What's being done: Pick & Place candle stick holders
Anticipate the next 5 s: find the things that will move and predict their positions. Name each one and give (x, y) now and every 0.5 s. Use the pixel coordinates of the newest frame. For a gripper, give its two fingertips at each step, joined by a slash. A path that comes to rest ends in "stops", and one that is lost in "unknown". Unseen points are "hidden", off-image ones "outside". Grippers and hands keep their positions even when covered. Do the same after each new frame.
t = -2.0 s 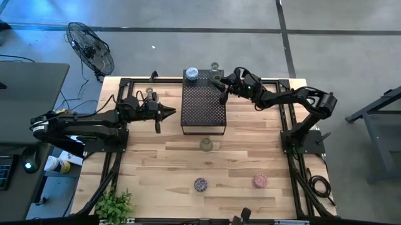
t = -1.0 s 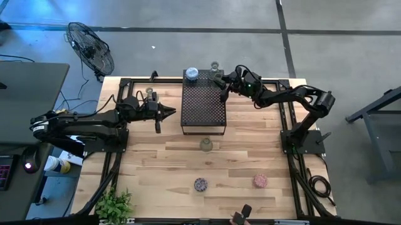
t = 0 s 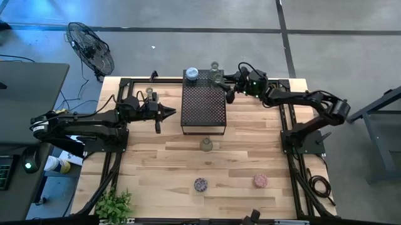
robot's right gripper: (218, 83)/(223, 76) (226, 88)/(229, 82) (225, 87)/(226, 86) (221, 87)/(221, 87) (236, 91)/(236, 91) (255, 98)/(255, 98) (258, 93)/(261, 92) (254, 94)/(265, 91) stops

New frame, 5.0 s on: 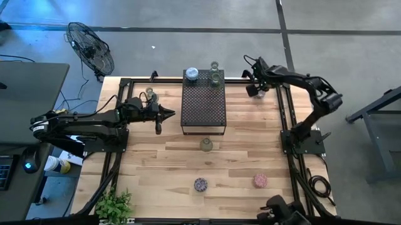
purple patterned candle tin: (259, 93) (259, 93) (259, 93) (259, 94) (256, 96) (253, 99) hidden hidden hidden hidden hidden
robot's right gripper: (255, 92)/(266, 88) (254, 92)/(264, 88) (253, 91)/(264, 88) (252, 92)/(263, 89) (251, 98)/(260, 94) (249, 103)/(257, 96) (248, 103)/(255, 97) (251, 103)/(258, 96) (246, 131)/(252, 122) (224, 160)/(227, 149) (215, 166)/(215, 155)

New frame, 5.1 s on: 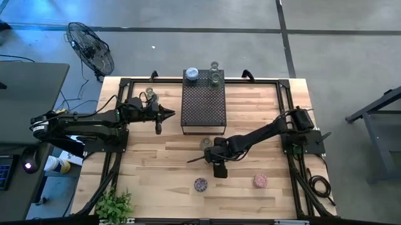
robot's left gripper: (175, 112)/(175, 113) (175, 112)/(175, 113) (175, 112)/(175, 113) (175, 112)/(175, 114) (182, 137)/(182, 137) (199, 153)/(199, 159) (204, 152)/(203, 165) (209, 153)/(210, 167) (213, 155)/(215, 169) (212, 155)/(215, 169) (210, 151)/(214, 166)
robot's right gripper: (214, 167)/(214, 156) (212, 167)/(212, 155) (214, 166)/(213, 153) (222, 159)/(222, 151) (225, 142)/(225, 140) (225, 139)/(225, 139) (225, 137)/(225, 137) (224, 138)/(224, 138) stops

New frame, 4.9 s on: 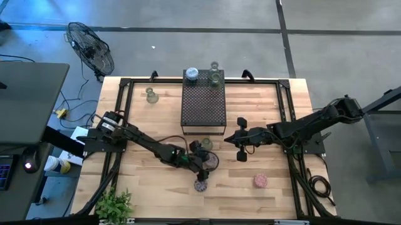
purple patterned candle tin: (211, 161) (212, 161) (207, 163) (198, 165) (191, 154) (191, 105) (192, 88) stops
robot's left gripper: (210, 152)/(214, 168) (211, 152)/(215, 167) (211, 154)/(214, 165) (210, 164)/(211, 177) (190, 145)/(194, 158) (189, 94)/(197, 103) (189, 85)/(198, 92) (188, 81)/(197, 88) stops

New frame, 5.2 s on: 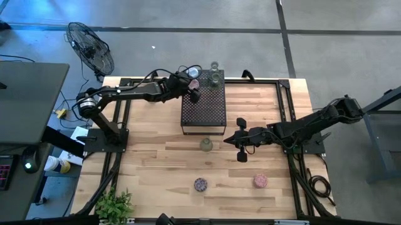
robot's left gripper: (189, 80)/(198, 88) (189, 80)/(200, 89) (184, 77)/(196, 86) (185, 81)/(195, 88) (187, 81)/(196, 88) (188, 81)/(197, 88) (189, 77)/(197, 86) (192, 110)/(192, 111) (181, 121)/(181, 121) stops
robot's right gripper: (223, 141)/(223, 141) (223, 141)/(223, 141) (223, 141)/(223, 141) (223, 141)/(223, 141) (223, 141)/(223, 141) (223, 141)/(223, 141) (224, 142)/(224, 142) (229, 151)/(229, 151) (213, 150)/(214, 147) (204, 145)/(211, 135) (201, 146)/(206, 138)

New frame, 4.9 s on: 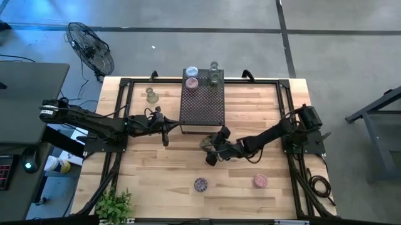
clear glass candlestick holder: (206, 144) (206, 148) (210, 143) (213, 135) (214, 120) (215, 105) (215, 95) stops
robot's right gripper: (201, 147)/(206, 137) (202, 148)/(204, 143) (205, 151)/(207, 146) (211, 131)/(214, 125) (214, 100)/(217, 95) (212, 97)/(215, 92) (213, 94)/(216, 89) (212, 94)/(215, 89) (212, 95)/(216, 87) (223, 99)/(226, 92) (220, 101)/(220, 100)

